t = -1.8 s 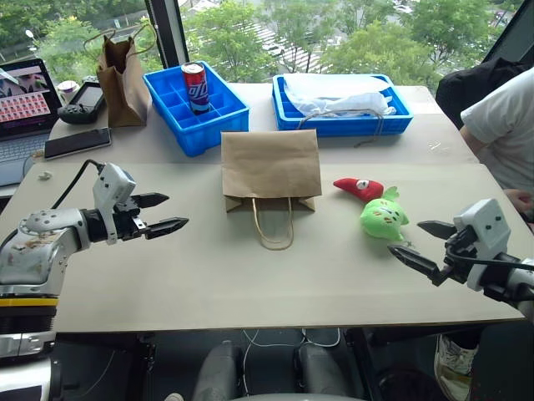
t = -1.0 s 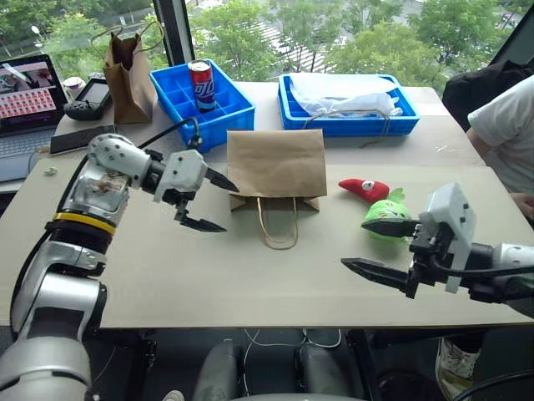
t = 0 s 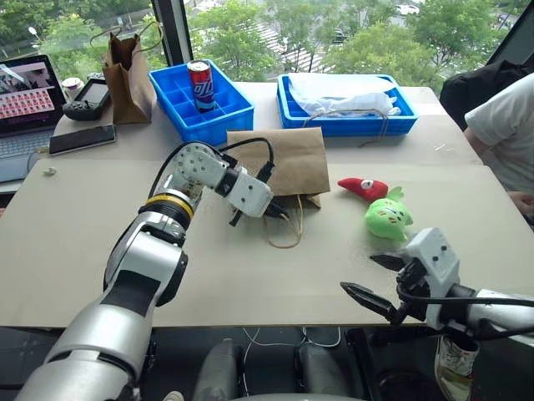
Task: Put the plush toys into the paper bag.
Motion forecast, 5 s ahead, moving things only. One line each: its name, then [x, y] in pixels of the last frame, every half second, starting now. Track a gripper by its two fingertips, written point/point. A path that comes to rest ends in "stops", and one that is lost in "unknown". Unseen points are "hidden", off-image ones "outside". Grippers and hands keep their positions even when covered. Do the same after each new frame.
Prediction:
brown paper bag: [278, 170] [286, 186] [293, 202] [293, 207] [289, 192] [286, 178] [286, 173] [288, 176] [283, 179] [249, 191] [237, 206]
green plush toy: [385, 218] [385, 218] [385, 218] [385, 218] [385, 218] [385, 218] [387, 217] [349, 218] [301, 204] [277, 190] [275, 200]
left gripper: [289, 216]/[286, 218] [314, 200]/[312, 203] [334, 189]/[332, 192] [331, 170]/[330, 173] [311, 167]/[310, 170] [301, 161]/[300, 164] [298, 147]/[298, 149] [310, 143]/[309, 146] [324, 144]/[324, 147] [333, 138]/[332, 140] [303, 150]/[302, 153]
right gripper: [369, 256]/[340, 284] [327, 243]/[318, 253] [307, 237]/[305, 239] [304, 236]/[302, 238] [313, 236]/[312, 238] [374, 215]/[358, 224] [399, 202]/[377, 219] [352, 209]/[340, 222] [299, 199]/[292, 209] [268, 186]/[263, 196] [285, 180]/[271, 216]

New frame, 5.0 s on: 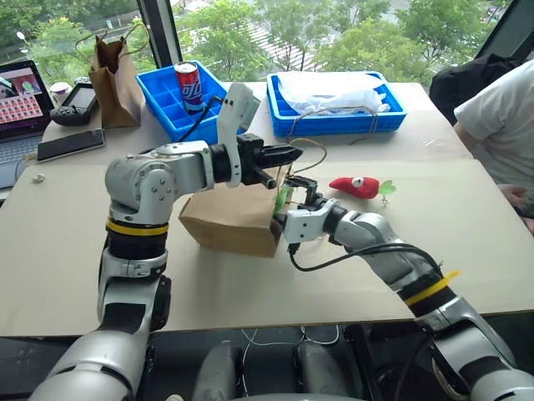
brown paper bag: [237, 206] [223, 199] [217, 193] [216, 193] [210, 200] [208, 205] [210, 207] [212, 207] [224, 197] [244, 191] [258, 201]
green plush toy: [275, 200] [262, 195] [257, 193] [257, 190] hidden hidden [249, 203] [250, 203] [257, 188] [264, 173] hidden
red carrot plush toy: [360, 187] [357, 187] [355, 183] [302, 192] hidden hidden [243, 234] [242, 233] [252, 213] [263, 192] hidden
left gripper: [303, 150]/[302, 153] [290, 152]/[290, 155] [278, 153]/[277, 156] [280, 152]/[279, 154] [287, 156]/[286, 158] [289, 162]/[288, 165] [289, 166]/[288, 169] [284, 163]/[283, 165] [283, 152]/[282, 155] [285, 143]/[284, 145] [281, 135]/[280, 138]
right gripper: [285, 180]/[271, 216] [345, 177]/[333, 192] [364, 177]/[355, 185] [300, 190]/[294, 198] [238, 205]/[232, 213] [244, 212]/[236, 229] [278, 218]/[268, 247] [285, 232]/[278, 250] [294, 208]/[291, 213] [303, 168]/[302, 170] [298, 150]/[297, 152]

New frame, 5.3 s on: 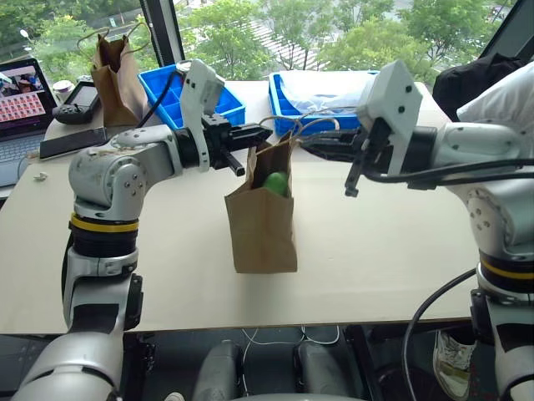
brown paper bag: [262, 209] [284, 193] [284, 196] [285, 197] [285, 197] [283, 200] [286, 203] [284, 202] [282, 201] [289, 206] [272, 222]
green plush toy: [275, 187] [280, 176] [287, 181] [290, 183] [290, 183] [289, 177] hidden hidden hidden hidden hidden
left gripper: [273, 130]/[272, 133] [267, 113]/[271, 119] [259, 116]/[269, 126] [243, 138]/[256, 159] [228, 200]/[235, 235] [262, 198]/[278, 231] [263, 198]/[279, 225] [261, 202]/[270, 212] [258, 195]/[260, 198] [246, 187]/[249, 191] [234, 206]/[234, 211]
right gripper: [300, 142]/[299, 145] [311, 130]/[307, 140] [305, 146]/[298, 165] [326, 157]/[314, 183] [341, 205]/[337, 213] [281, 213]/[280, 216] [258, 204]/[257, 207] [261, 195]/[260, 197] [285, 188]/[284, 191] [335, 251]/[334, 254] [340, 251]/[340, 254]

